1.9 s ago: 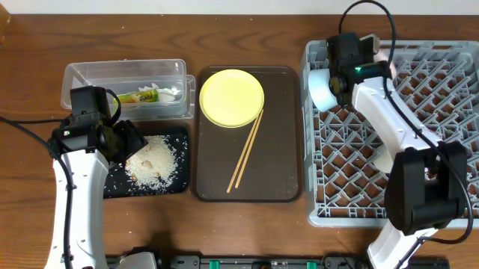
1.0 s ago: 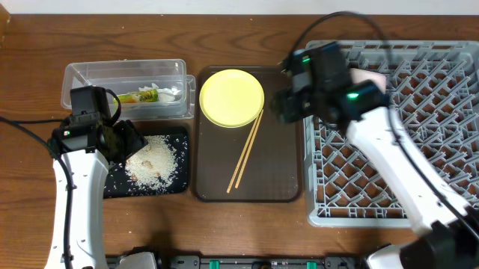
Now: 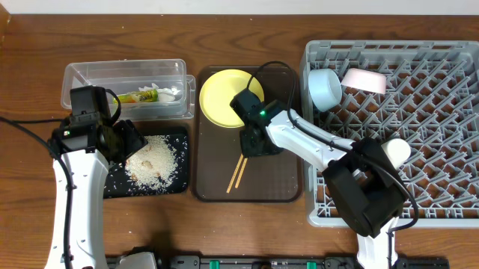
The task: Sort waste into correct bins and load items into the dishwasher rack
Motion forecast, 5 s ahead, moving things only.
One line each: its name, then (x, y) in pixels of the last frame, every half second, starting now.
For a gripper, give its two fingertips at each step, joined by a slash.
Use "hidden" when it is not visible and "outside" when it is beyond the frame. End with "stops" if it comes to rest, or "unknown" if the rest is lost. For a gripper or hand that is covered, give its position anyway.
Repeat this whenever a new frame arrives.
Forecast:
wooden chopstick: (249, 149) (251, 149) (258, 153) (268, 153) (300, 150) (331, 147) (344, 148) (344, 151) stops
wooden chopstick: (243, 154) (243, 154) (240, 153) (239, 157) (239, 157) (239, 157) (239, 157) (239, 157) (239, 157) (252, 156) (278, 134)
robot's right gripper: (250, 151)/(266, 149) (247, 146)/(263, 145) (257, 155)/(263, 154) (268, 152)/(268, 152) (320, 126)/(320, 126) (348, 141)/(348, 141) (334, 136)/(348, 136) (272, 113)/(289, 107) (236, 151)/(252, 145) (252, 159)/(256, 158) (276, 138)/(276, 138)

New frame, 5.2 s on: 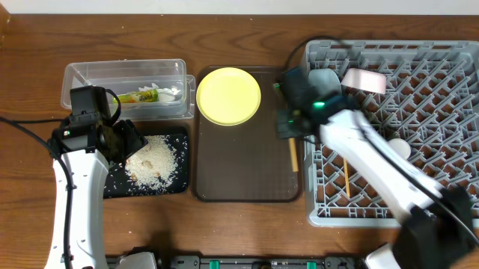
yellow plate: (228, 96) (228, 96) (228, 96) (230, 98) (237, 105) (244, 112) (259, 114) (335, 112) (357, 128) (356, 132) (354, 133)
wooden chopstick: (289, 125) (336, 140) (336, 152) (332, 154) stops
robot's left gripper: (112, 156)/(135, 139) (112, 156)/(135, 139) (112, 156)/(135, 139) (112, 156)/(135, 139) (112, 156)/(135, 139) (112, 156)/(135, 139) (112, 156)/(135, 139) (112, 156)/(136, 139) (112, 156)/(136, 139) (114, 154)/(142, 134) (143, 157)/(178, 150)
robot's right gripper: (293, 124)/(293, 124) (344, 135)/(344, 135) (329, 113)/(345, 112) (262, 89)/(281, 81) (251, 109)/(266, 105) (264, 115)/(264, 115) (291, 100)/(291, 100) (383, 90)/(383, 90) (400, 108)/(400, 108) (353, 108)/(372, 105) (367, 117)/(408, 123)

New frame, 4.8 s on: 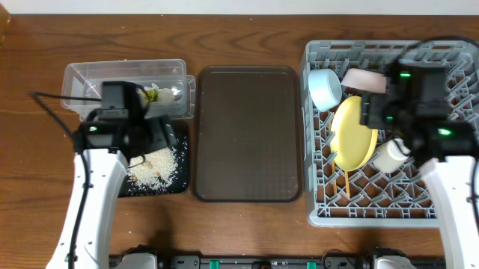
robot's left gripper: (139, 144)/(173, 133) (138, 160)/(175, 154) (126, 171)/(168, 166) (125, 171)/(168, 167) (125, 171)/(168, 167) (125, 171)/(168, 167) (125, 171)/(168, 167) (125, 171)/(168, 167) (125, 171)/(168, 167) (131, 162)/(171, 160) (134, 154)/(173, 153)
robot's right gripper: (364, 103)/(396, 104) (368, 126)/(409, 131) (368, 164)/(414, 165) (362, 184)/(406, 186) (362, 160)/(408, 156) (358, 148)/(404, 143) (351, 154)/(394, 149) stops

